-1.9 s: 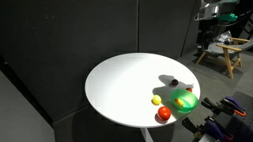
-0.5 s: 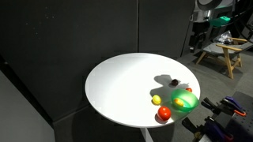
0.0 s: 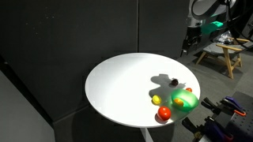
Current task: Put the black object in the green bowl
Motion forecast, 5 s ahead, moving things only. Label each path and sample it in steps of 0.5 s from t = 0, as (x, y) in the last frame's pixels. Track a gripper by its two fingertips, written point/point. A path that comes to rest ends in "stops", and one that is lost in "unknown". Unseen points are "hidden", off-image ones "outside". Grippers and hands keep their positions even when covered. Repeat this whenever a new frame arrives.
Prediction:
gripper: (195, 51)/(186, 55) (189, 52)/(180, 56) (182, 56)/(174, 60) (179, 61)/(171, 66) (179, 64)/(172, 69) (179, 64)/(172, 69) (179, 65)/(172, 70) (180, 68)/(172, 72) (182, 71)/(175, 76) (183, 74)/(176, 78) (181, 75)/(174, 80)

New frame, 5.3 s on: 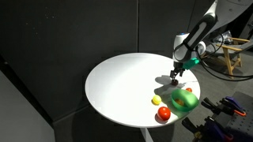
dark round plum: (175, 83) (175, 83) (175, 83) (175, 83) (175, 82) (176, 80) (178, 77) (180, 74) (183, 72) stops
gripper: (181, 76)/(174, 81) (181, 78)/(174, 83) (180, 78)/(173, 82) (180, 79)/(173, 83) (178, 80)/(174, 83) (179, 79)/(175, 82) (181, 75)/(177, 78) (183, 71)/(179, 74) (187, 70)/(184, 74) (190, 69)/(186, 72) (189, 70)/(184, 74)

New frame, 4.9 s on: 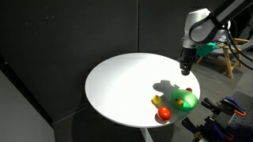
dark round plum: (185, 72) (183, 76) (183, 80) (184, 84) (186, 88) (185, 90) (185, 92) (184, 95) (184, 98) stops
gripper: (189, 70)/(184, 73) (187, 73)/(182, 77) (187, 77)/(182, 81) (188, 81)/(184, 86) (190, 85)/(185, 90) (189, 87)/(184, 92) (189, 88)/(184, 93) (191, 86)/(184, 93) (194, 86)/(186, 93) (195, 82)/(187, 89) (195, 78)/(187, 84)

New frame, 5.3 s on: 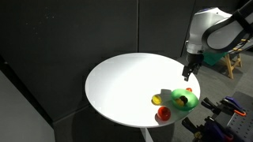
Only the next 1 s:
gripper: (195, 74)/(187, 81) (196, 68)/(188, 74) (199, 64)/(191, 70)

